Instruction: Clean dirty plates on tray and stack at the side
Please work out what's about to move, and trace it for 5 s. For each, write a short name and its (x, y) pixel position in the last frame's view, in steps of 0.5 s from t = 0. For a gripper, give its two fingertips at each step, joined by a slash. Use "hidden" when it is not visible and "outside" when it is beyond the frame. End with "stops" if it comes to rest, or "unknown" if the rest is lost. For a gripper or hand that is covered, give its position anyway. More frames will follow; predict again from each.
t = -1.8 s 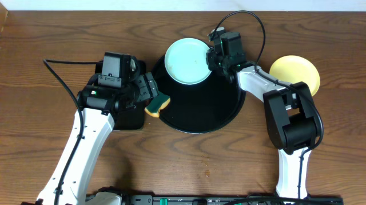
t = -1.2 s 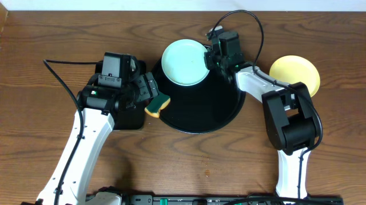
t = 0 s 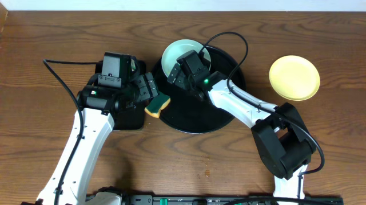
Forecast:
mint green plate: (186, 63) (186, 63) (186, 63) (186, 62) (185, 61) (185, 61) (184, 62) (183, 64) (188, 66) (193, 67) (193, 67)
mint green plate with yellow stain: (186, 63) (186, 63) (186, 63) (186, 62) (185, 61) (185, 62) (184, 62) (183, 64) (188, 67) (193, 67) (193, 67)
robot's right gripper: (172, 73)/(193, 86) (190, 81)/(193, 85) (193, 79)/(195, 84) (193, 82)/(194, 83) (194, 82)/(196, 86) (194, 82)/(196, 85) (195, 83)/(196, 83) (198, 81)/(198, 81) (215, 74)/(215, 74) (217, 69)/(223, 72) (213, 54)/(222, 55)

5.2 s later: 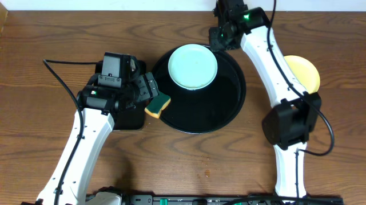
mint green plate: (193, 67) (193, 67) (193, 66) (194, 66) (194, 66) (192, 67) (190, 68) (187, 70) (184, 71) stops
mint green plate with yellow stain: (193, 67) (193, 67) (193, 67) (194, 66) (194, 66) (192, 68) (190, 69) (187, 70) (184, 71) stops
green and yellow sponge: (157, 105) (157, 105) (157, 105) (157, 105) (157, 105) (158, 105) (158, 106) (159, 107) (162, 111) stops
robot's left gripper: (131, 93)/(155, 84) (131, 93)/(155, 84) (131, 93)/(155, 84) (131, 93)/(155, 84) (131, 93)/(155, 84) (131, 93)/(156, 84) (131, 93)/(156, 84) (131, 93)/(156, 84) (131, 93)/(155, 84) (131, 93)/(156, 84) (128, 87)/(152, 78)
robot's right gripper: (213, 44)/(223, 43) (212, 53)/(219, 51) (213, 54)/(213, 54) (212, 53)/(215, 52) (214, 54)/(216, 53) (215, 55)/(215, 55) (214, 57)/(214, 57) (209, 60)/(209, 60) (204, 60)/(204, 60) (202, 58)/(212, 53) (179, 68)/(189, 62)

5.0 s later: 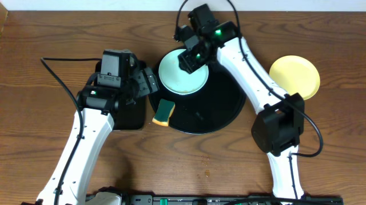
robot's left gripper: (128, 87)/(152, 78) (76, 111)/(96, 91) (72, 113)/(92, 92) stops
robot's right gripper: (179, 68)/(189, 62) (160, 81)/(168, 73) (161, 83)/(168, 78) (160, 81)/(166, 77) (164, 82)/(164, 82) (166, 81)/(166, 81) (168, 72)/(168, 72) (172, 72)/(172, 72) (201, 64)/(201, 64) (180, 81)/(191, 72) (187, 86)/(189, 83)

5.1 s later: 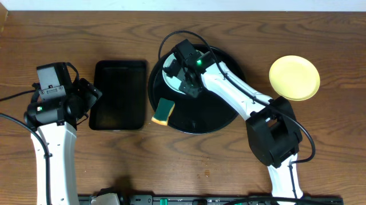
mint green plate: (187, 71) (187, 71) (187, 71) (190, 68) (194, 65) (193, 64) (188, 71) stops
mint green plate with yellow stain: (187, 72) (187, 72) (187, 72) (190, 69) (194, 65) (193, 64) (188, 71) stops
green and yellow sponge: (163, 112) (163, 112) (163, 112) (162, 110) (159, 102) stops
robot's right gripper: (191, 87)/(193, 84) (200, 90)/(202, 83) (200, 91)/(201, 84) (196, 89)/(196, 89) (192, 82)/(192, 82) (182, 77)/(182, 77) (174, 70)/(178, 67) (179, 63)/(190, 58) (212, 52)/(219, 51) (210, 63)/(214, 62) (210, 64)/(214, 63)

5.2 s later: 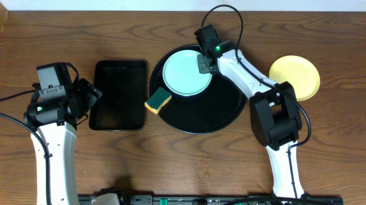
mint green plate: (187, 73) (187, 73) (186, 72) (189, 65) (205, 72) (219, 79) (219, 79) (217, 83) (208, 100) stops
robot's left gripper: (72, 113)/(92, 92) (72, 113)/(92, 92) (72, 113)/(92, 92) (72, 113)/(92, 92) (72, 113)/(92, 92) (72, 113)/(92, 92) (72, 113)/(92, 92) (72, 113)/(92, 92) (72, 113)/(92, 92) (70, 106)/(89, 85) (113, 93)/(136, 86)
robot's right gripper: (211, 64)/(213, 64) (211, 66)/(211, 66) (210, 64)/(210, 64) (210, 53)/(210, 53) (260, 50)/(260, 50) (241, 60)/(254, 60) (199, 90)/(210, 84) (194, 107)/(202, 101) (181, 114)/(191, 106) (218, 85)/(232, 78) (215, 93)/(228, 88)

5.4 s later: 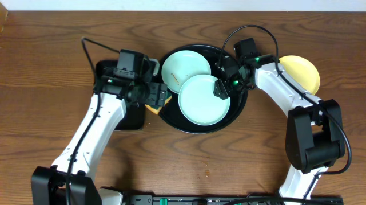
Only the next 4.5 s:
mint green plate: (204, 100) (204, 100) (204, 100) (204, 100) (204, 99) (204, 98) (205, 93) (206, 92) (207, 94) (209, 96)
green and yellow sponge: (158, 100) (158, 101) (159, 101) (160, 102) (162, 91) (171, 83) (200, 86) (206, 87) (198, 88) (192, 92)
robot's left gripper: (143, 90)/(166, 95) (152, 94)/(169, 103) (153, 98)/(168, 106) (155, 100)/(165, 105) (159, 102)/(161, 102) (158, 79)/(159, 79) (195, 84)/(196, 84) (210, 89)/(211, 89) (195, 82)/(196, 82) (192, 94)/(193, 94)
robot's right gripper: (215, 93)/(228, 89) (215, 93)/(228, 89) (215, 93)/(228, 89) (214, 97)/(228, 91) (220, 93)/(220, 93) (231, 86)/(231, 86) (230, 88)/(230, 88) (231, 83)/(231, 83) (230, 85)/(230, 85) (233, 86)/(233, 86)

